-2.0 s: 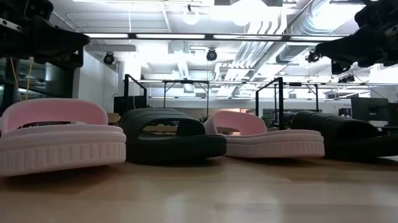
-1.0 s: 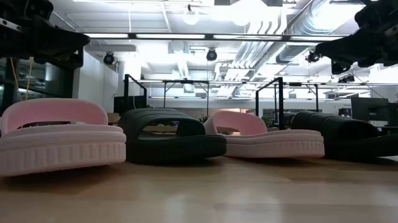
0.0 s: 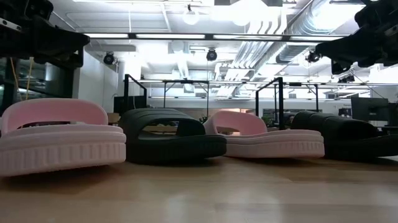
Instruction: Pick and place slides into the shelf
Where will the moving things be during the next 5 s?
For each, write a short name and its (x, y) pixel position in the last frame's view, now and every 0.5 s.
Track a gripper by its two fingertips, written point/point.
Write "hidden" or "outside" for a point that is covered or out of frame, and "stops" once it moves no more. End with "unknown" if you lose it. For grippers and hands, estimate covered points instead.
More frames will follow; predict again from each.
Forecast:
robot's left gripper: (87, 40)/(87, 40) (87, 40)/(87, 40) (88, 40)/(88, 40) (87, 40)/(87, 40) (95, 39)/(95, 39) (91, 12)/(91, 12) outside outside outside outside outside
robot's right gripper: (314, 50)/(314, 50) (314, 50)/(314, 50) (314, 50)/(314, 50) (314, 50)/(314, 50) (314, 41)/(314, 41) (315, 25)/(315, 25) outside outside outside outside outside

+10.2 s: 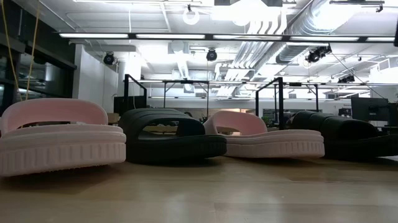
black slide sandal: (346, 136) (346, 136) (346, 136) (346, 136) (344, 136) (342, 137) (341, 138) (341, 137) (337, 131) (333, 126) (316, 99)
robot's right gripper: outside outside outside/(378, 88) (375, 117)/(360, 103) (349, 122)/(338, 108) (339, 126)/(330, 113) (344, 135)/(335, 121) (340, 136)/(334, 122) (337, 131)/(336, 127) (331, 107)/(331, 107) (322, 70)/(321, 70)

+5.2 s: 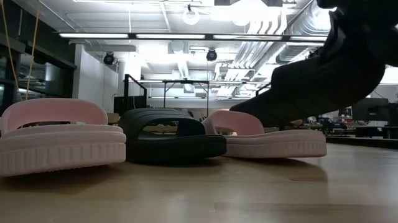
black slide sandal: (311, 90) (296, 94) (270, 81) (251, 72) (244, 68) (245, 72) (249, 77) (261, 88) (261, 94) (263, 103) (268, 115)
black-framed wooden shelf: (203, 115) (203, 115) (203, 115) (203, 115) (203, 115) (203, 115) (203, 115) (210, 115) stops
robot's right gripper: (316, 67)/(316, 67) (299, 73)/(299, 73) (277, 59)/(277, 59) (258, 51)/(258, 51) (250, 49)/(250, 49) (250, 55)/(250, 55) (253, 61)/(253, 61) (262, 72)/(262, 72) (261, 77)/(261, 77) (262, 90)/(262, 90) (269, 105)/(269, 105)

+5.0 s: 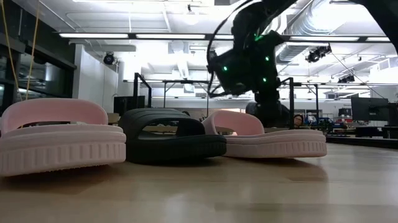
robot's left gripper: outside outside outside outside outside outside outside outside outside (118, 19)/(118, 19) (116, 57)/(116, 57)
robot's right gripper: (269, 105)/(269, 105) (272, 112)/(272, 112) (272, 113)/(272, 112) (274, 116)/(273, 112) (274, 117)/(272, 110) (270, 108)/(269, 101) (260, 97)/(259, 91) (261, 95)/(261, 89) (257, 93)/(257, 87) (253, 78)/(253, 71) (248, 57)/(248, 50)

